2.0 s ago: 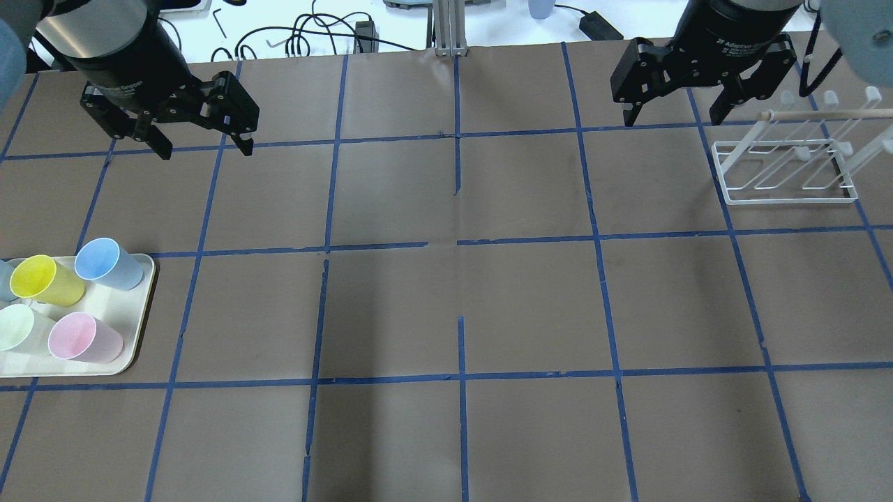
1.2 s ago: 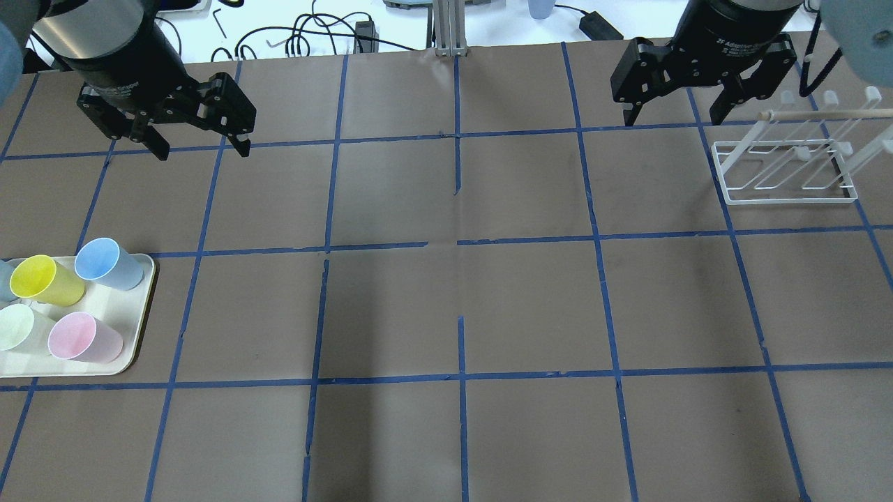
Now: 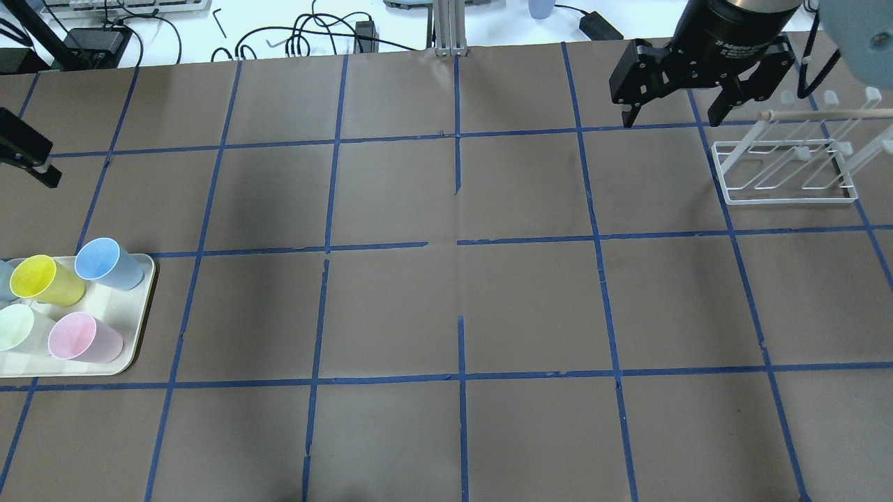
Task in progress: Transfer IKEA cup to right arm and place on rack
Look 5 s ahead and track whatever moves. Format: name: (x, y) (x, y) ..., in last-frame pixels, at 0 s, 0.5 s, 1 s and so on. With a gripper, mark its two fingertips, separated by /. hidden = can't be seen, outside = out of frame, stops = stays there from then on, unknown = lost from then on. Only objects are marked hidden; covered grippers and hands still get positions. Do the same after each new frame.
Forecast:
robot's left gripper: outside/(52, 182) outside outside outside outside outside outside outside outside outside outside

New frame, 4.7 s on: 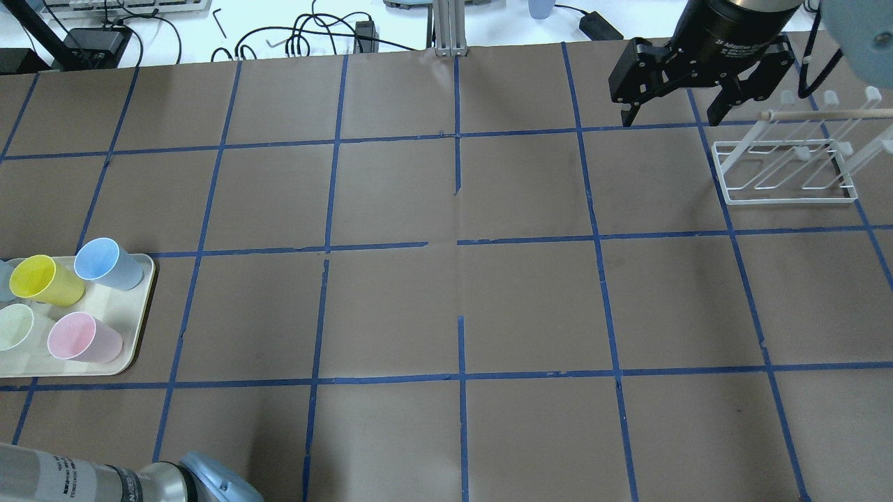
white plastic cup: hidden hidden hidden (238, 119) (353, 112) (469, 106) (564, 101) (589, 104) stops
robot's left gripper: outside outside (43, 187)/(43, 187) (230, 130)/(230, 130) (385, 106)/(385, 105) (504, 108)/(503, 107) (551, 129)/(551, 127) (570, 131)/(570, 130) stops
robot's right gripper: (626, 122)/(706, 122) (622, 122)/(701, 127) (632, 114)/(707, 132) (652, 93)/(715, 134) (668, 62)/(712, 128) (665, 30)/(687, 116) (656, 11)/(667, 106) (642, 40)/(652, 134) (637, 47)/(648, 142) (625, 49)/(638, 143) (610, 53)/(625, 146)

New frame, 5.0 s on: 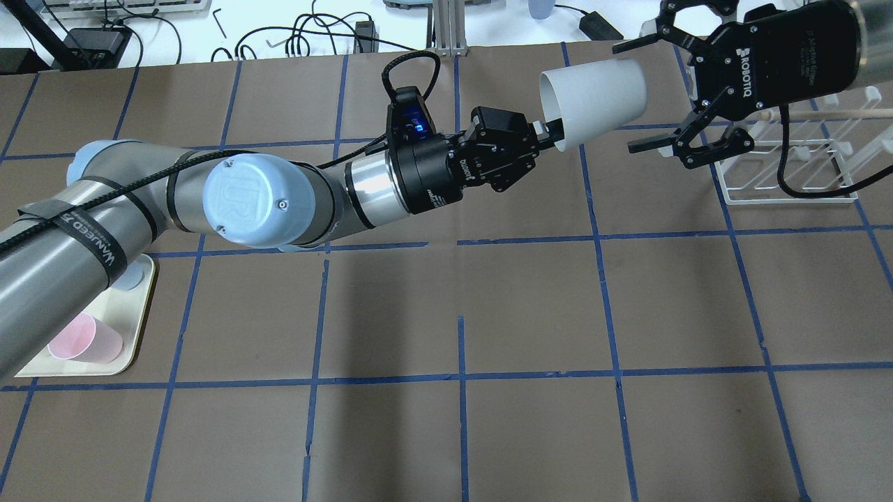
white plastic cup: (593, 102) (593, 103) (593, 105) (598, 97) (616, 88) (667, 107) (729, 138) (753, 130) (775, 119) (799, 124) (810, 138)
robot's left gripper: (574, 128)/(574, 127) (574, 129)/(574, 127) (574, 134)/(574, 118) (558, 144)/(556, 98) (514, 150)/(510, 101) (427, 162)/(425, 109) (344, 185)/(358, 138) (252, 214)/(296, 193) (188, 193)/(253, 187) (200, 184)/(273, 179) (195, 163)/(268, 156)
robot's right gripper: (609, 53)/(625, 145) (605, 62)/(617, 134) (604, 65)/(615, 130) (607, 59)/(618, 125) (622, 39)/(635, 103) (667, 85)/(698, 130) (718, 115)/(763, 142) (745, 119)/(793, 131) (760, 106)/(805, 105) (792, 115)/(834, 107) (800, 130)/(839, 119)

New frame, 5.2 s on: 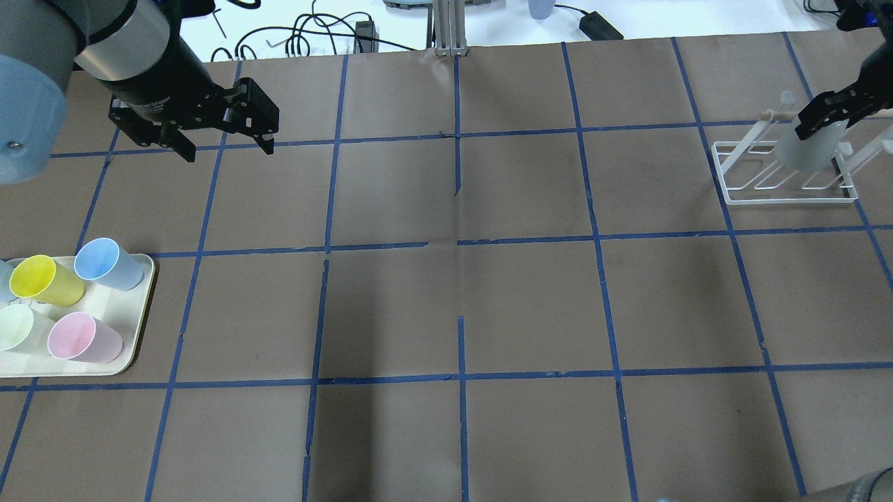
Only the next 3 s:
white plastic cup: (809, 142) (795, 157) (788, 164) stops
robot's right gripper: (798, 135)/(837, 125) (787, 142)/(825, 132) (787, 141)/(840, 127) (808, 137)/(868, 127) (802, 144)/(873, 138) (706, 137)/(787, 133) (627, 129)/(711, 123)

